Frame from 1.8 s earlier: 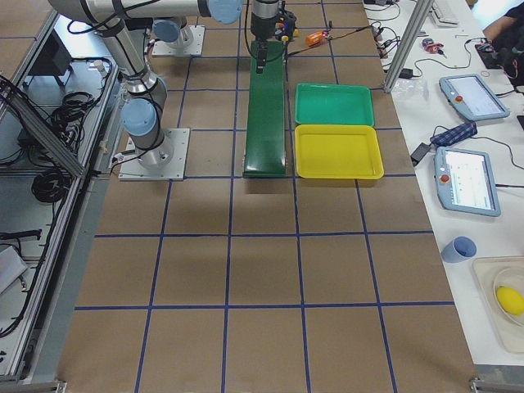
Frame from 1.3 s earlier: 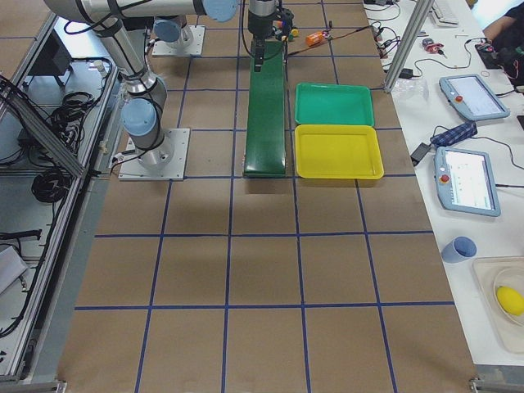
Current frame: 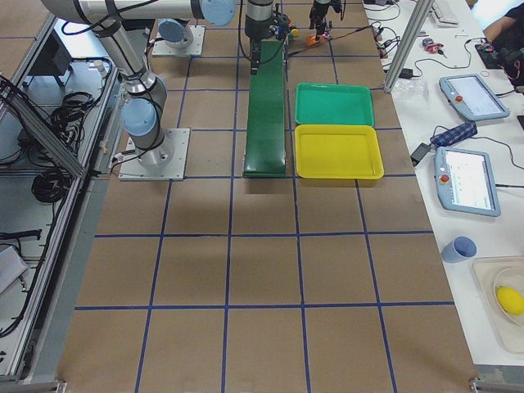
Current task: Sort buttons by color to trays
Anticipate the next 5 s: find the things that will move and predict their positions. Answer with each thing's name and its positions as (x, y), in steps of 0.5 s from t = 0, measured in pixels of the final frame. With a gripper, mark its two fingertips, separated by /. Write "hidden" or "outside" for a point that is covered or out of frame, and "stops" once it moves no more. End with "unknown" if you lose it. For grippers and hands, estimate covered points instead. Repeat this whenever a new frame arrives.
orange cylinder with white print: (314, 38) (312, 34) (310, 30) (303, 30) (289, 36) (278, 42) (271, 47) (268, 55) (267, 58) (267, 61) (266, 64)
robot's left gripper: (311, 30)/(317, 40) (310, 36)/(315, 43) (311, 34)/(314, 39) (301, 28)/(300, 32) (286, 35)/(279, 38) (281, 42)/(272, 43) (275, 48)/(265, 49) (279, 47)/(262, 49) (288, 28)/(271, 32) (297, 7)/(283, 11) (295, 8)/(283, 11)

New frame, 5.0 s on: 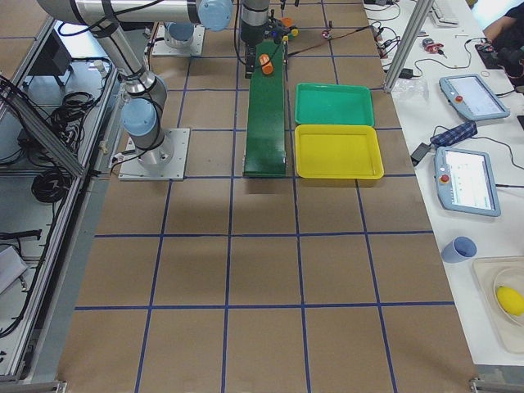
orange cylinder with white print: (266, 64) (266, 67) (265, 71) (265, 74) (265, 77) (265, 81) (264, 84) (264, 87) (264, 90) (264, 94) (264, 96)
plain orange cylinder: (285, 22) (286, 21) (286, 20) (286, 16) (281, 17) (272, 33) (268, 42) (267, 47) (267, 51) (267, 54) (267, 57)
robot's left gripper: (295, 8)/(283, 11) (294, 15)/(281, 16) (290, 24)/(279, 24) (291, 17)/(284, 17) (286, 19)/(277, 19) (274, 39)/(265, 39) (272, 45)/(263, 45) (277, 40)/(259, 42) (283, 20)/(267, 23) (283, 10)/(275, 18) (271, 20)/(272, 29)

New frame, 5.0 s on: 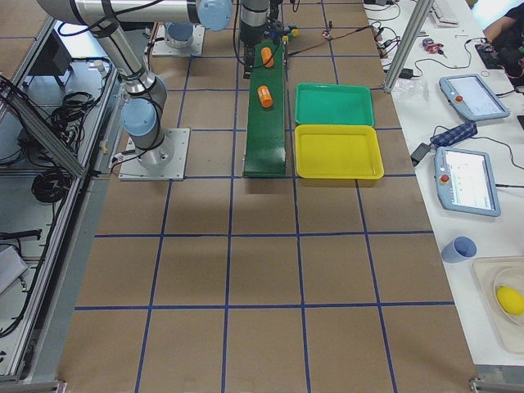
orange cylinder with white print: (264, 97) (264, 100) (264, 103) (264, 107) (264, 110) (264, 113) (264, 117) (264, 120) (264, 123) (264, 127) (264, 131)
plain orange cylinder: (267, 57) (267, 60) (267, 63) (267, 66) (267, 68) (267, 71) (267, 74) (267, 77) (267, 80) (267, 83) (266, 86)
green push button: hidden hidden hidden hidden hidden hidden (271, 53) (271, 55) (272, 58) (272, 61) (272, 64)
robot's left gripper: (271, 21)/(272, 29) (268, 28)/(271, 36) (270, 30)/(272, 36) (272, 22)/(272, 27) (278, 20)/(278, 24) (276, 38)/(274, 43) (274, 48)/(271, 54) (285, 24)/(281, 33) (298, 7)/(291, 14) (302, 16)/(292, 21) (301, 21)/(289, 23)

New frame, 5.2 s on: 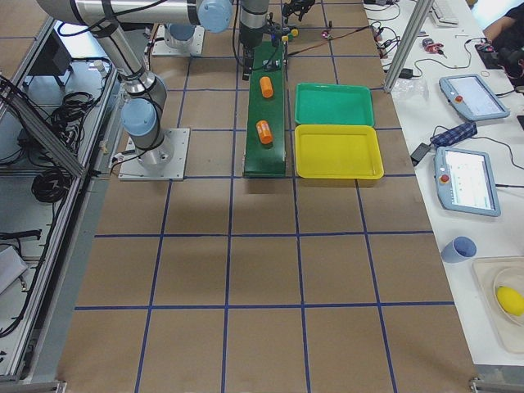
orange cylinder with white print: (264, 132) (264, 136) (264, 140) (264, 144) (264, 148) (264, 152) (263, 156) (263, 160) (263, 164) (265, 183) (269, 197)
plain orange cylinder: (266, 87) (266, 90) (266, 94) (266, 97) (266, 100) (266, 104) (266, 107) (266, 111) (266, 114) (266, 118) (266, 121)
green push button: (272, 66) (272, 68) (272, 71) (272, 74) (272, 77) (272, 80) (272, 83) (271, 86) (271, 89) (271, 92) (271, 96)
yellow push button: (292, 33) (292, 33) (293, 29) (295, 24) (297, 19) (291, 24) hidden hidden hidden hidden hidden
robot's left gripper: (299, 22)/(286, 25) (297, 26)/(284, 27) (298, 27)/(284, 28) (296, 28)/(289, 29) (299, 18)/(293, 19) (287, 21)/(284, 23) (272, 36)/(271, 40) (261, 45)/(264, 49) (258, 45)/(263, 52) (270, 29)/(275, 37) (286, 20)/(289, 28)
robot's right gripper: (245, 64)/(245, 80) (245, 64)/(245, 80) (245, 64)/(245, 80) (245, 64)/(245, 80) (245, 64)/(245, 80) (246, 64)/(246, 80) (247, 66)/(247, 82) (252, 72)/(252, 88) (262, 79)/(263, 94) (269, 77)/(271, 91) (272, 84)/(274, 98)

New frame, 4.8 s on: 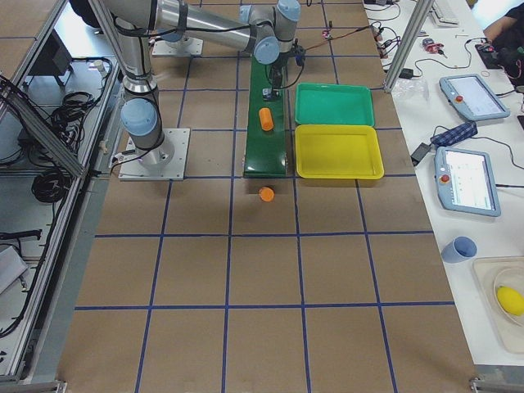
orange cylinder with white print: (266, 194) (273, 201) (278, 205) stops
plain orange cylinder: (266, 120) (266, 123) (266, 126) (266, 130) (266, 133) (266, 137) (266, 141) (265, 144) (265, 148) (265, 152) (265, 155)
green push button: (271, 94) (271, 97) (273, 98) (278, 94) (299, 93) (316, 101) (322, 112) stops
yellow push button: hidden hidden hidden (265, 64) (266, 66) (266, 69) (266, 72) (266, 75) (266, 77) (266, 80) (266, 83)
robot's left gripper: (280, 21)/(283, 29) (289, 20)/(292, 27) (290, 25)/(292, 33) (289, 29)/(291, 37) (288, 29)/(291, 38) (289, 28)/(292, 37) (287, 30)/(291, 39) (287, 33)/(290, 40) (288, 24)/(290, 31) (272, 38)/(272, 45) (268, 46)/(268, 56)
robot's right gripper: (271, 80)/(273, 94) (272, 89)/(275, 103) (272, 97)/(274, 105) (277, 96)/(278, 101) (301, 89)/(303, 95) (324, 99)/(325, 105) (323, 106)/(325, 114) (323, 96)/(326, 109) (307, 81)/(309, 94) (279, 73)/(278, 88) (268, 79)/(266, 95)

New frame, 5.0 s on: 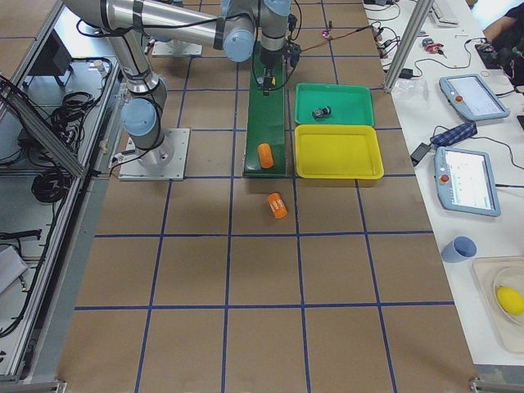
plain orange cylinder: (265, 156) (265, 160) (266, 164) (267, 168) (276, 180) (283, 190) stops
yellow push button: (266, 83) (265, 86) (265, 89) (265, 91) (265, 95) (269, 101) (286, 114) (302, 127) (316, 141) (323, 157) (325, 161)
yellow push button: hidden hidden hidden hidden hidden hidden hidden hidden (276, 27) (269, 42) (269, 50)
robot's left gripper: (269, 46)/(268, 55) (278, 32)/(279, 42) (283, 22)/(289, 31) (278, 26)/(286, 34) (279, 28)/(287, 36) (279, 31)/(286, 38) (277, 35)/(284, 42) (279, 31)/(284, 37) (273, 25)/(276, 32) (267, 39)/(268, 46) (271, 46)/(272, 54)
robot's right gripper: (268, 79)/(266, 95) (275, 84)/(274, 100) (274, 84)/(274, 100) (272, 83)/(274, 98) (268, 85)/(270, 100) (265, 94)/(266, 105) (267, 98)/(268, 104) (292, 114)/(291, 121) (323, 141)/(324, 149) (327, 152)/(328, 161) (322, 135)/(323, 151)

